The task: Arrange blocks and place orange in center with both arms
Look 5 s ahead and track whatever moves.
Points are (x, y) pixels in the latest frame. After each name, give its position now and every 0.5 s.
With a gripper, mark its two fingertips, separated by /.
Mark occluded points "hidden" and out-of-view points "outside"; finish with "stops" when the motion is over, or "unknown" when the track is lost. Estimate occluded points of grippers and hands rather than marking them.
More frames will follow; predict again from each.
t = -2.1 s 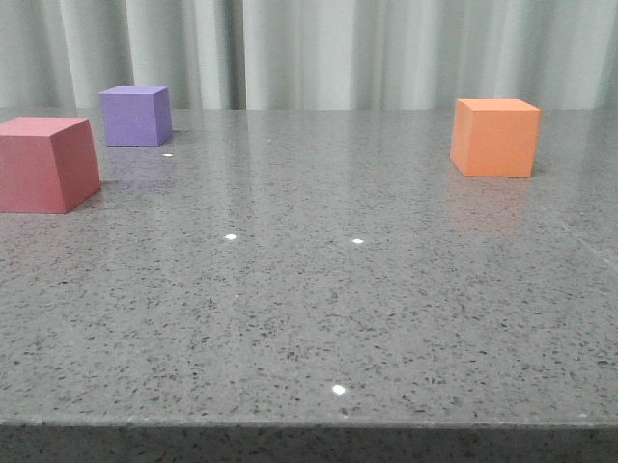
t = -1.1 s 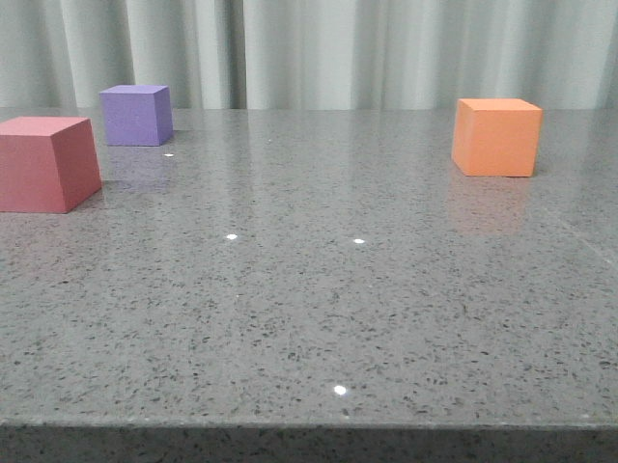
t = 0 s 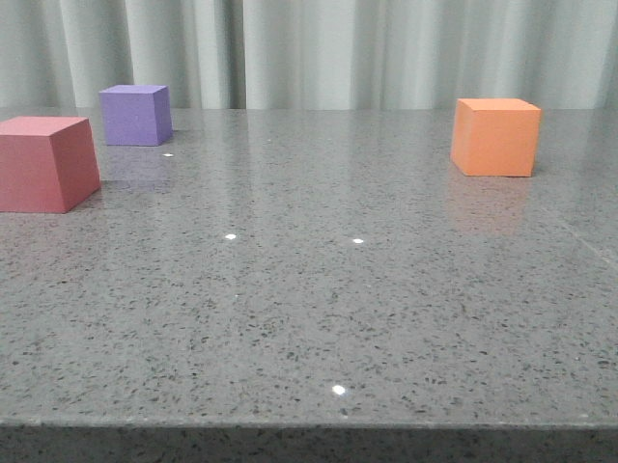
orange block: (495, 137) (495, 137) (495, 137) (497, 137) (415, 65) (309, 102) (279, 128) (279, 136) stops
right gripper: outside outside (471, 67)/(559, 71) (462, 137)/(543, 126) (378, 59)/(460, 54) (273, 100)/(345, 104) (240, 125)/(318, 131) (250, 96)/(338, 100) (268, 41)/(361, 42) outside outside

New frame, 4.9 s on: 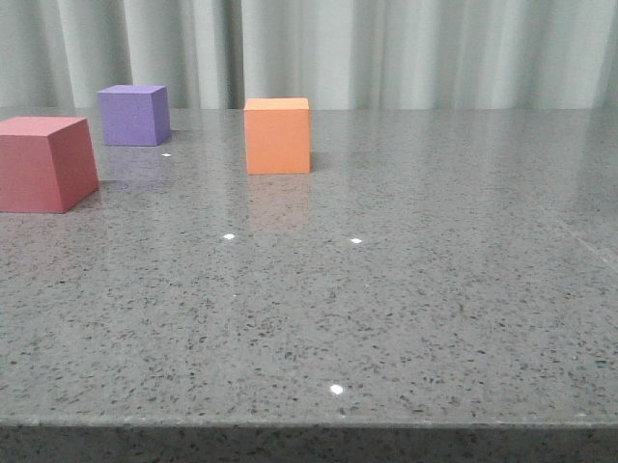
left gripper: outside outside outside outside outside outside outside outside (131, 4)/(232, 0) (213, 36)/(312, 25) (238, 84)/(332, 83)

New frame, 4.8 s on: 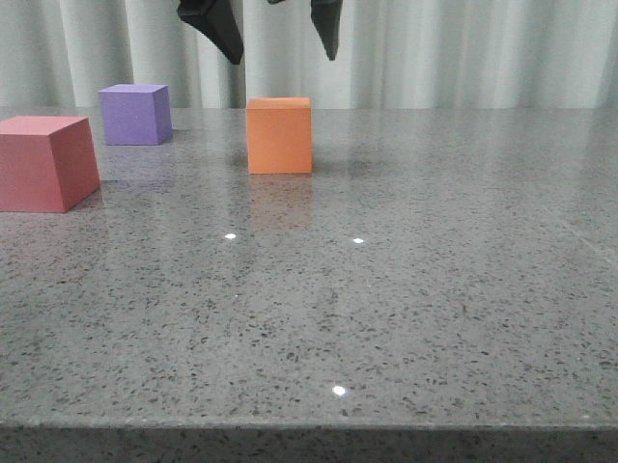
orange block: (279, 136) (279, 136) (278, 130) (181, 100) (83, 69) (74, 90) (87, 121) (93, 133) stops
left gripper: (237, 64)/(332, 60) (240, 116)/(332, 117) (245, 133)/(315, 140) (140, 96)/(217, 110) (35, 59)/(120, 79) (25, 83)/(108, 100) (38, 115)/(131, 131) outside outside outside outside

